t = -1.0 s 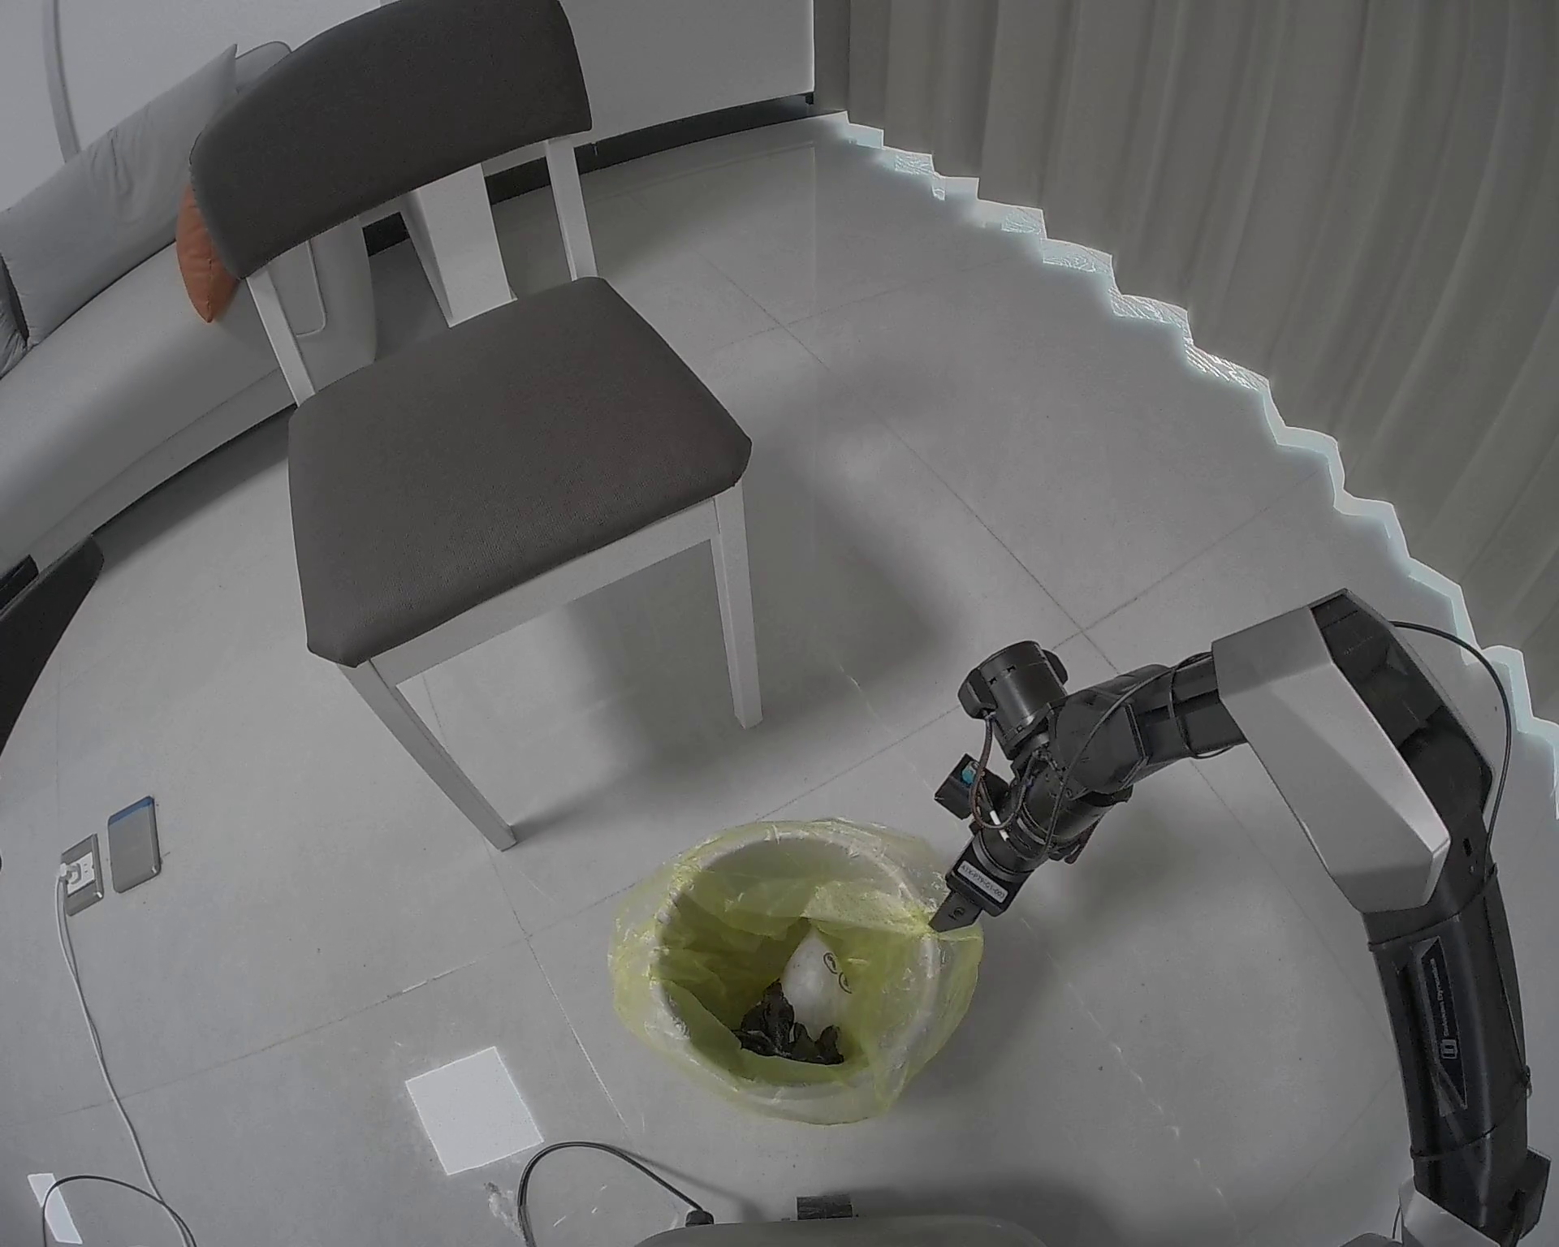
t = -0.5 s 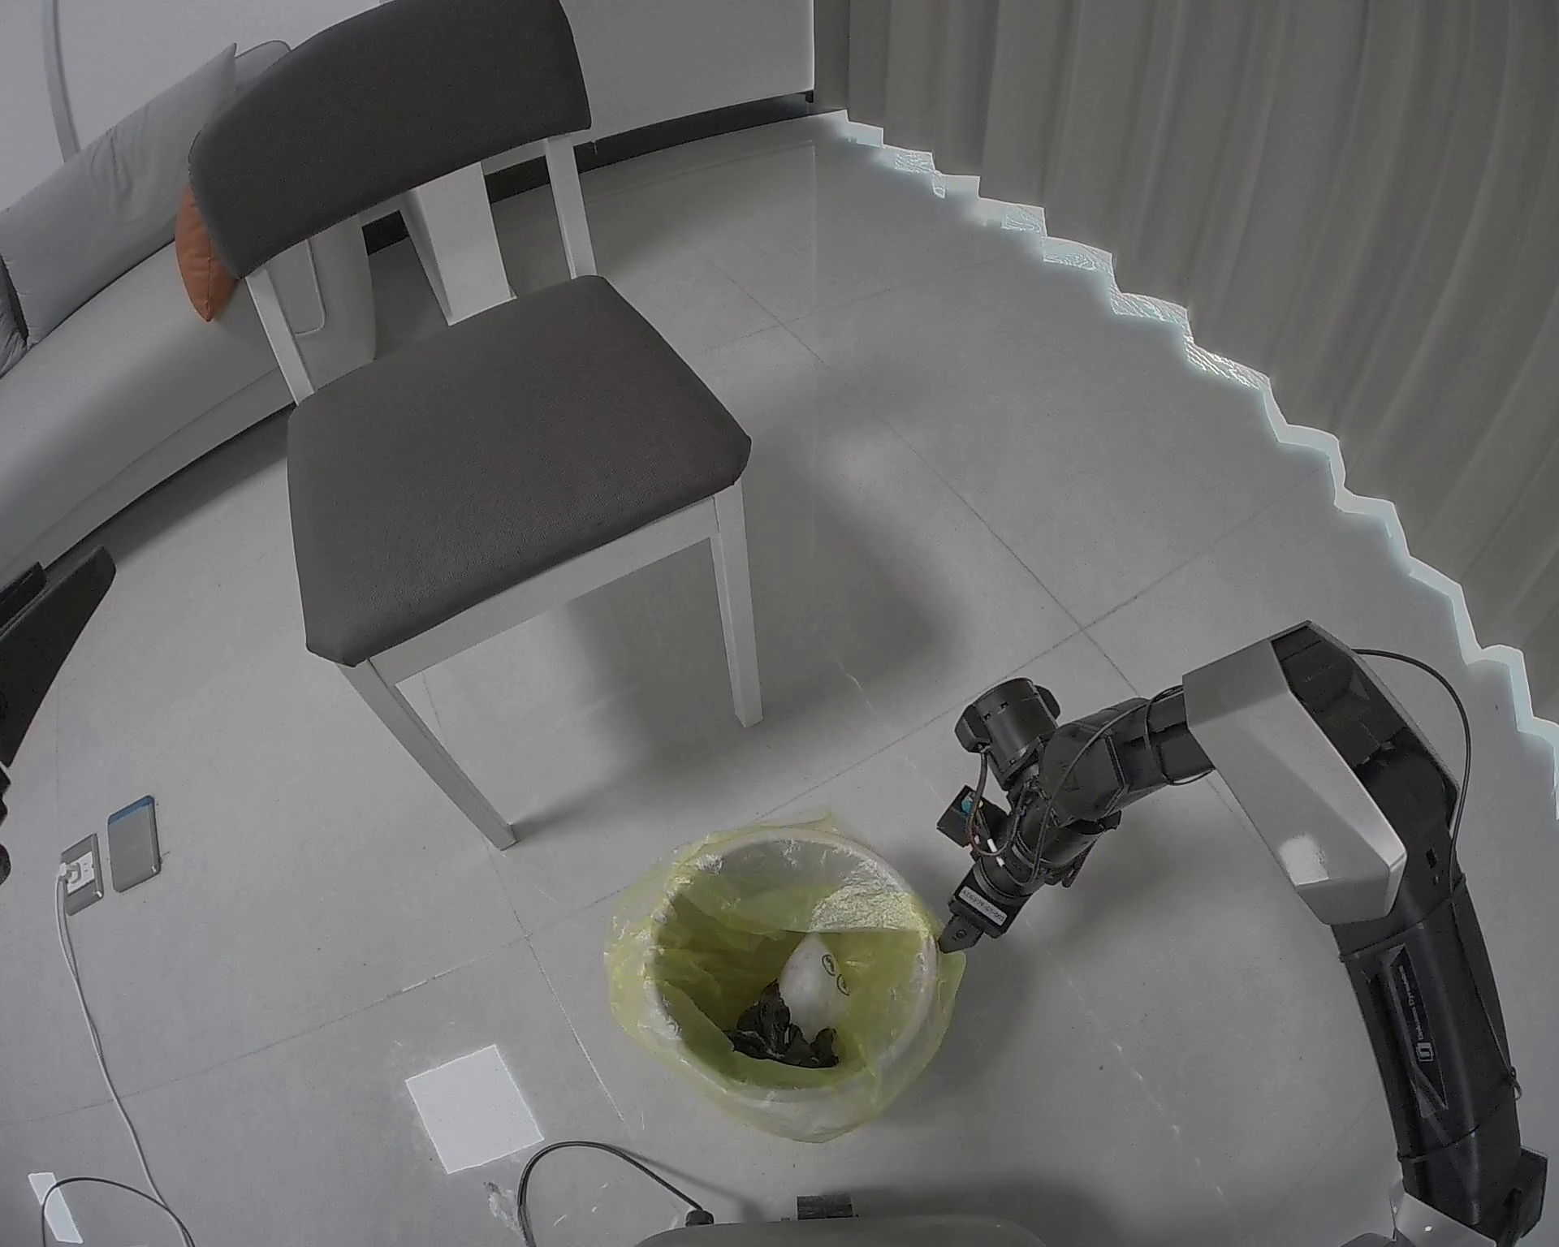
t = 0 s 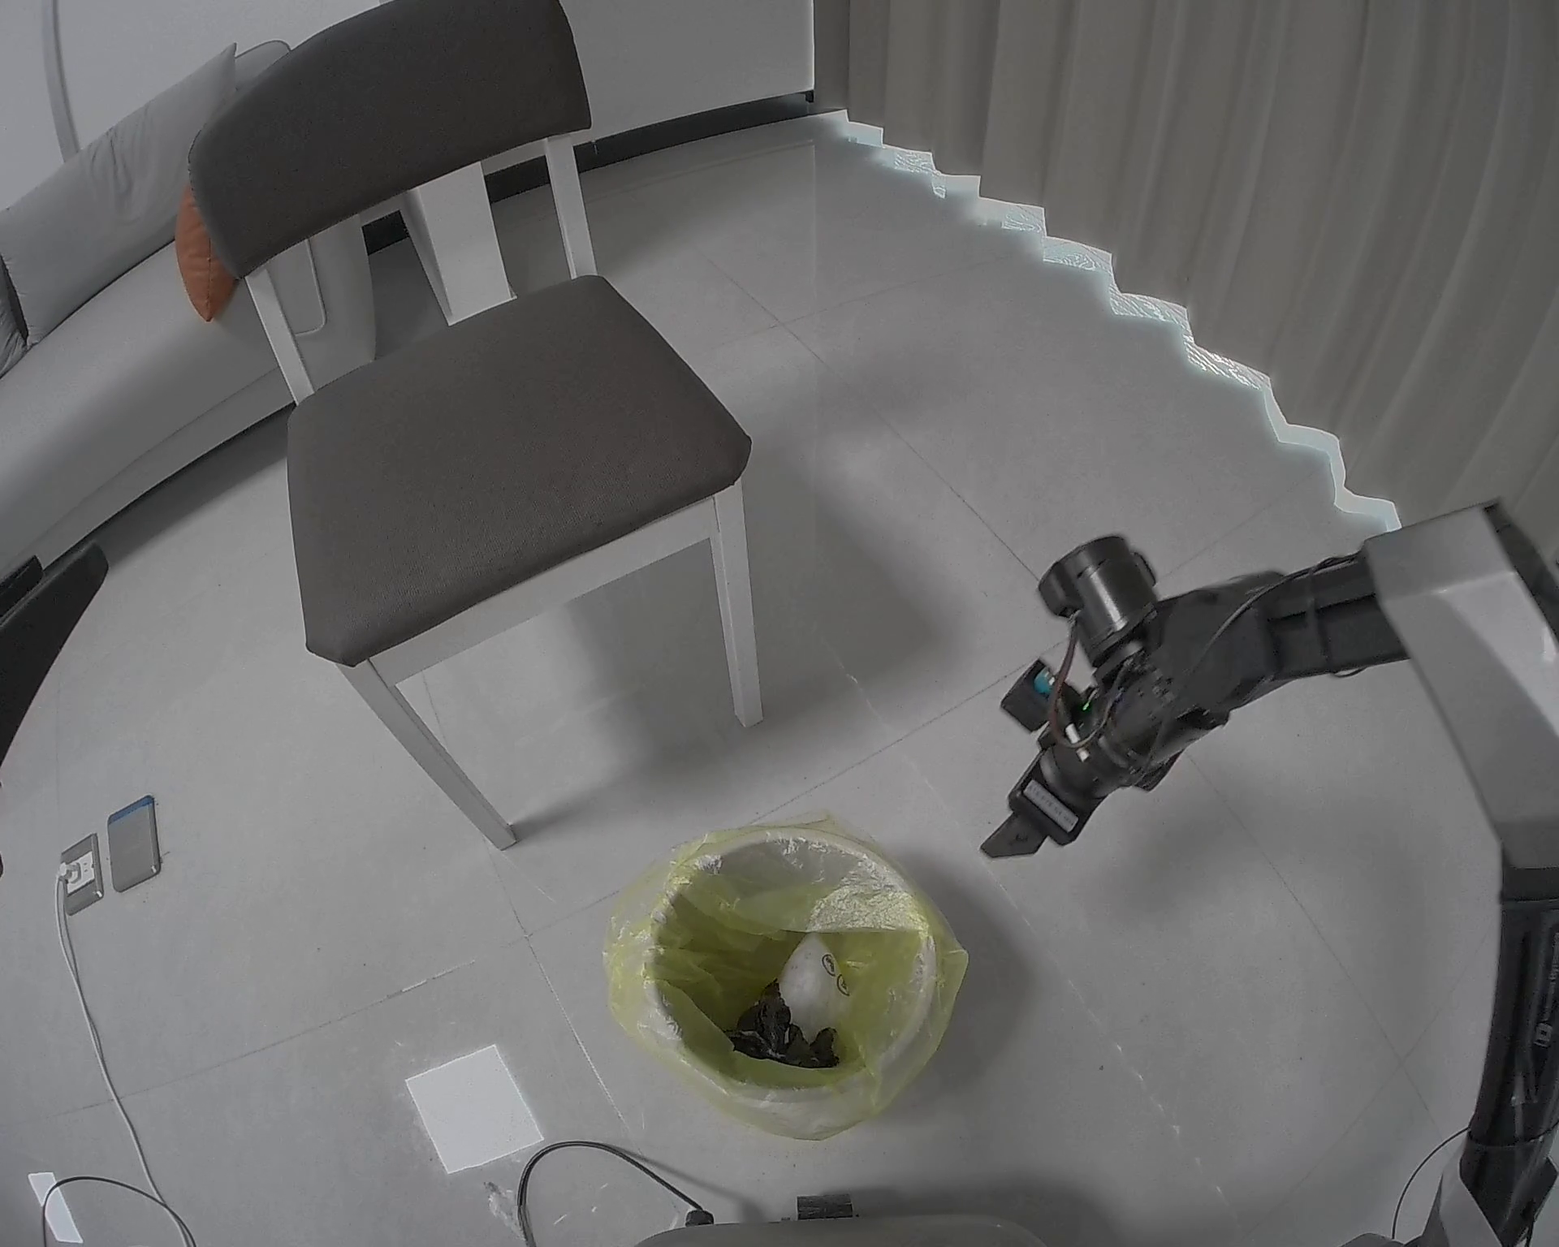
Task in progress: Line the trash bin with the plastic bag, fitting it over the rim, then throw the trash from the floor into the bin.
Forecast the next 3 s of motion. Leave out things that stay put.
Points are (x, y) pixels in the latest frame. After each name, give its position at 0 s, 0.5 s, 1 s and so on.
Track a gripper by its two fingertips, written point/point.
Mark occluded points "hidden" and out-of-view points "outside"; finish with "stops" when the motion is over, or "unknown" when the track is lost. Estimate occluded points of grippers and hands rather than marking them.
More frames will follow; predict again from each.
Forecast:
robot's left gripper: (40, 573)/(102, 574) (12, 515)/(56, 502) outside outside outside/(89, 1079) (81, 1046)/(192, 1105) (75, 1043)/(184, 1097)
robot's right gripper: (988, 845)/(1053, 758) (1205, 583)/(1299, 506) outside outside (1554, 975)/outside (1476, 1039)/(1555, 989) (1477, 1038)/(1557, 988)

